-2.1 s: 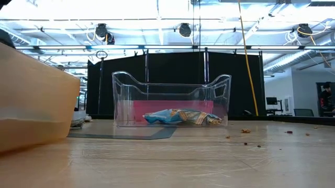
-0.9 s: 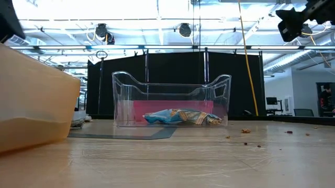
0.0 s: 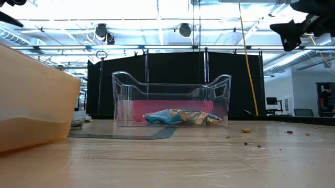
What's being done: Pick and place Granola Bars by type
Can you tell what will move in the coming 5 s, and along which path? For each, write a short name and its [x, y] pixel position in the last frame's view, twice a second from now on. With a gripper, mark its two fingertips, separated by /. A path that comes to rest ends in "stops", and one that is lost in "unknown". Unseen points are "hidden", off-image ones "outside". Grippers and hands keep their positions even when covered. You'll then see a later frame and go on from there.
white wrapped granola bar: [67, 120] [67, 120] [67, 120] [67, 120] [67, 120] [67, 120] [67, 120] [66, 120] [65, 120] [72, 83] [87, 62]
robot's left gripper: [20, 24]/outside [40, 31]/outside [56, 67]/[84, 46] [57, 80]/[89, 65] [42, 100]/[82, 89] [45, 121]/[91, 106] [40, 135]/[91, 122] [52, 133]/[79, 127] [69, 130]/[70, 129] [76, 98]/[77, 98] [96, 66]/[96, 66]
robot's right gripper: outside/[268, 18] [283, 11]/[264, 30] [279, 28]/[263, 45] stops

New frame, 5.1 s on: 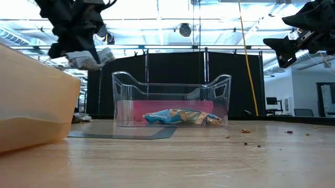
white wrapped granola bar: [90, 59] [96, 45] [112, 38] [132, 37] [145, 57] [150, 78] [156, 95] hidden hidden hidden hidden
robot's left gripper: [100, 64]/[100, 64] [104, 50]/[104, 49] [120, 37]/[120, 37] [138, 37]/[138, 37] [149, 58]/[150, 58] [153, 83]/[153, 83] [158, 99]/[158, 99] [160, 109]/[161, 109] [161, 108]/[169, 105] [148, 80]/[159, 75] [101, 57]/[112, 58]

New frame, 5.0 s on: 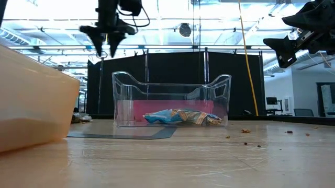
green wrapped granola bar: [78, 118] [78, 118] [78, 118] [78, 118] [77, 118] [79, 116] [96, 89] [115, 55] [120, 33] [128, 17] [143, 23]
robot's left gripper: [101, 57]/[112, 58] [79, 84]/[94, 84] [62, 110]/[84, 110] [56, 120]/[80, 119] [65, 121]/[80, 120] [71, 121]/[72, 121] [80, 101]/[81, 101] [119, 47]/[119, 47] [123, 25]/[123, 25] [120, 23]/[120, 23] [136, 30]/[136, 30]

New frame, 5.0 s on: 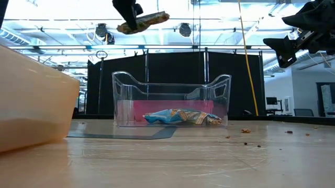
green wrapped granola bar: [143, 23] [147, 45] [151, 64] [147, 88] [149, 100] [147, 117] [144, 118] stops
robot's left gripper: [136, 30]/[136, 30] [139, 51]/[139, 51] [144, 70]/[144, 70] [138, 97]/[138, 97] [145, 102]/[145, 102] [142, 103]/[138, 104] [149, 77]/[143, 79] [123, 46]/[132, 46] [87, 52]/[103, 53] [45, 82]/[67, 88] [29, 107]/[54, 113]

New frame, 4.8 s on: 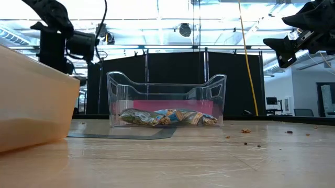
teal wrapped granola bar: hidden hidden hidden hidden hidden [66, 50] [51, 14] [32, 2] hidden hidden hidden
robot's left gripper: [38, 102]/[62, 106] [30, 116]/[55, 121] [38, 120]/[49, 122] [43, 121]/[43, 121] [59, 101]/[59, 101] [73, 56]/[73, 56] [62, 23]/[62, 23] outside outside outside outside

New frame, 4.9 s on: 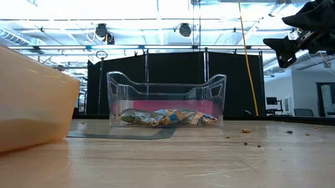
robot's left gripper: outside outside outside outside outside [27, 5]/outside outside [77, 11]/outside [72, 38]/[60, 27] [51, 32]/[20, 16] [21, 19]/outside

